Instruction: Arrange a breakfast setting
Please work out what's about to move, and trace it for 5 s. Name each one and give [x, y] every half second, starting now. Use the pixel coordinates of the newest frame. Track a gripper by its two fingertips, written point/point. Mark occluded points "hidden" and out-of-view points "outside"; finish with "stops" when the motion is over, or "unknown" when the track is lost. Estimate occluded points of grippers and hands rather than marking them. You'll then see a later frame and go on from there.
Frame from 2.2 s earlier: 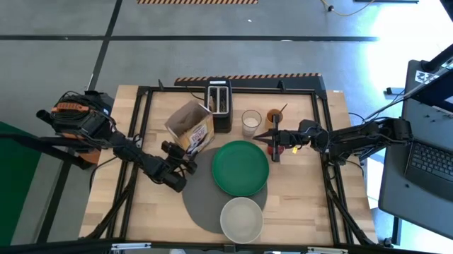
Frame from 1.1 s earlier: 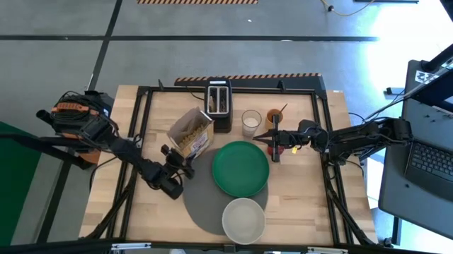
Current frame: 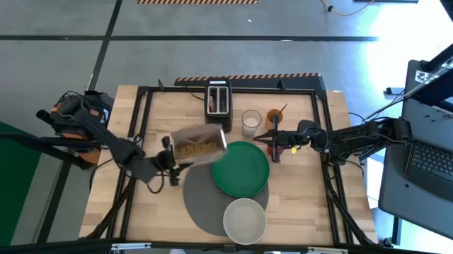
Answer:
cereal box: [198, 146] [201, 179] [214, 198] [208, 207] [211, 200] [215, 196] [220, 193] [223, 189] [224, 187] stops
yellow cereal puffs: [197, 149] [200, 178] hidden hidden hidden hidden hidden hidden [246, 222] [247, 227] [248, 226]
robot's left gripper: [191, 151]/[194, 163] [187, 162]/[184, 175] [187, 172]/[181, 184] [188, 186]/[181, 197] [196, 178]/[188, 187] [202, 172]/[194, 180] [209, 169]/[201, 175] [213, 166]/[205, 169] [214, 165]/[206, 168] [215, 163]/[207, 165] [216, 162]/[208, 164]

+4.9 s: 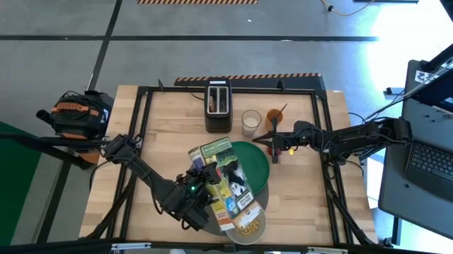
cereal box: [224, 183] [223, 183] [224, 182] [224, 182] [224, 182] [223, 185] [223, 187] [223, 186] [222, 186] [219, 187] [215, 187]
robot's left gripper: [215, 162]/[207, 164] [216, 162]/[208, 163] [217, 162]/[208, 162] [217, 163]/[209, 162] [217, 162]/[209, 162] [216, 165]/[208, 164] [217, 167]/[209, 166] [215, 166]/[208, 166] [214, 167]/[206, 169] [211, 170]/[204, 175] [202, 169]/[196, 174]

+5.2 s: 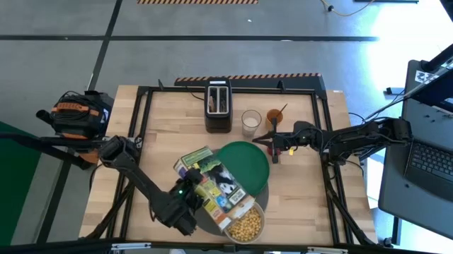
cereal box: [214, 188] [212, 191] [208, 187] [204, 172] [193, 150] [158, 103] [146, 80] [150, 80] [156, 84] [163, 87] [165, 89]
robot's left gripper: [199, 169]/[194, 174] [193, 171]/[191, 177] [190, 179]/[190, 187] [194, 180]/[194, 190] [187, 144]/[189, 153] [163, 110]/[168, 116] [158, 95]/[164, 98] [164, 87]/[169, 89] [162, 102]/[168, 103] [164, 108]/[170, 108] [166, 110]/[174, 112]

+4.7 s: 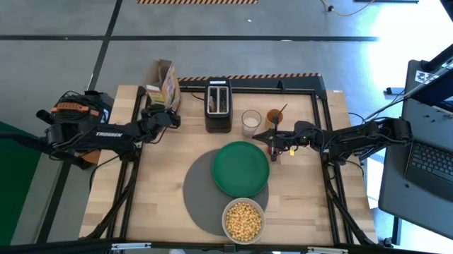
robot's left gripper: [165, 108]/[171, 110] [166, 110]/[175, 112] [165, 110]/[179, 114] [167, 111]/[182, 116] [167, 118]/[180, 124] [175, 136]/[184, 144] [197, 126]/[194, 143] [198, 124]/[194, 142] [203, 121]/[198, 142] [188, 118]/[183, 142] [184, 112]/[182, 136]
robot's right gripper: [252, 137]/[252, 137] [252, 137]/[252, 137] [252, 137]/[252, 137] [253, 137]/[253, 137] [253, 138]/[253, 138] [253, 138]/[253, 138] [253, 138]/[253, 138] [252, 137]/[252, 137] [244, 134]/[244, 134] [213, 136]/[213, 136] [220, 110]/[214, 101]

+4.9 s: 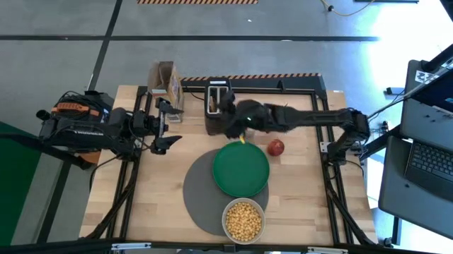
slice of toast: [212, 104] [212, 104] [212, 104] hidden hidden hidden [212, 103] [212, 102] [211, 99] [210, 94] hidden
robot's right gripper: [217, 113]/[214, 105] [220, 101]/[210, 101] [210, 101]/[203, 103] [213, 95]/[205, 97] [215, 100]/[207, 101] [214, 105]/[206, 106] [215, 102]/[208, 103] [213, 102]/[211, 102] [214, 97]/[213, 97] [211, 90]/[211, 90] [227, 99]/[227, 99]

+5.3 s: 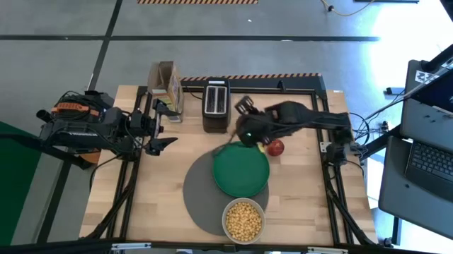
robot's right gripper: [246, 119]/[246, 119] [251, 163]/[251, 163] [257, 170]/[257, 170] [258, 169]/[258, 169] [258, 173]/[258, 172] [260, 174]/[258, 171] [270, 163]/[267, 156] [279, 153]/[275, 135] [276, 155]/[271, 138] [278, 160]/[272, 144] [279, 157]/[274, 141]

